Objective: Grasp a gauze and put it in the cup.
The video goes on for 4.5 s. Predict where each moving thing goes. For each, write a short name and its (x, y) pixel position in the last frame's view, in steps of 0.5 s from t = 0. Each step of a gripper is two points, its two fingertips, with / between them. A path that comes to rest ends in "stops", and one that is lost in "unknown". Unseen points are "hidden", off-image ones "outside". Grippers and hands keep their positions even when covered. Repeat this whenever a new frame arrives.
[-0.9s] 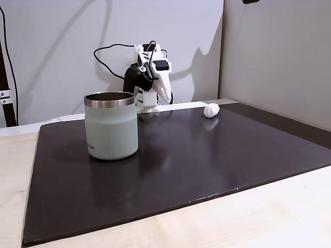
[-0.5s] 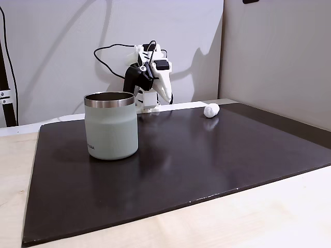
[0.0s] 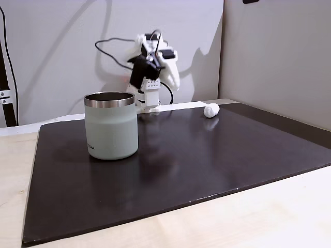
white gauze roll: (212, 111) (212, 111) (212, 111) (212, 111) (211, 110) (212, 98) (191, 75) (156, 56) (133, 60) (111, 64)
white robot gripper: (178, 88)/(176, 90) (208, 78)/(202, 81) (214, 93)/(204, 94) (220, 108)/(206, 106) (217, 110)/(207, 109) (217, 97)/(209, 96) (195, 74)/(188, 73) (160, 54)/(155, 54) (137, 58)/(133, 57) (113, 61)/(112, 60)

